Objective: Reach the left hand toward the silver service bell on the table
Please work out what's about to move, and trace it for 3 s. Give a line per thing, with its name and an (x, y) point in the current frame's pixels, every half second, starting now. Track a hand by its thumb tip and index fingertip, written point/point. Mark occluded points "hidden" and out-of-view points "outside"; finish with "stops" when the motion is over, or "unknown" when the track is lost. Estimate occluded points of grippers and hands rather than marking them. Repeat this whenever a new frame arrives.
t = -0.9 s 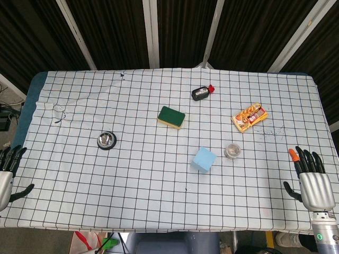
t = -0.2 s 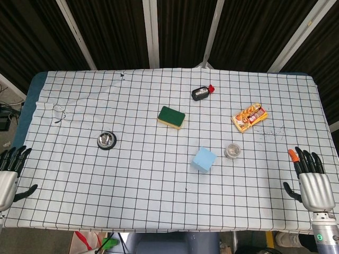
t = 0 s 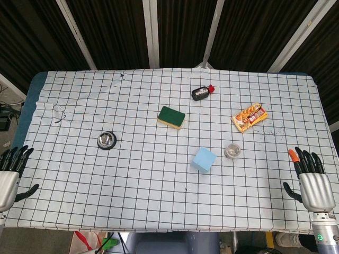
left robot hand: (38, 185)/(33, 149) (47, 165)/(53, 140) (74, 149)/(84, 129) (95, 143)/(105, 126) (107, 147)/(116, 130) (110, 146)/(120, 130) (83, 146)/(92, 125)

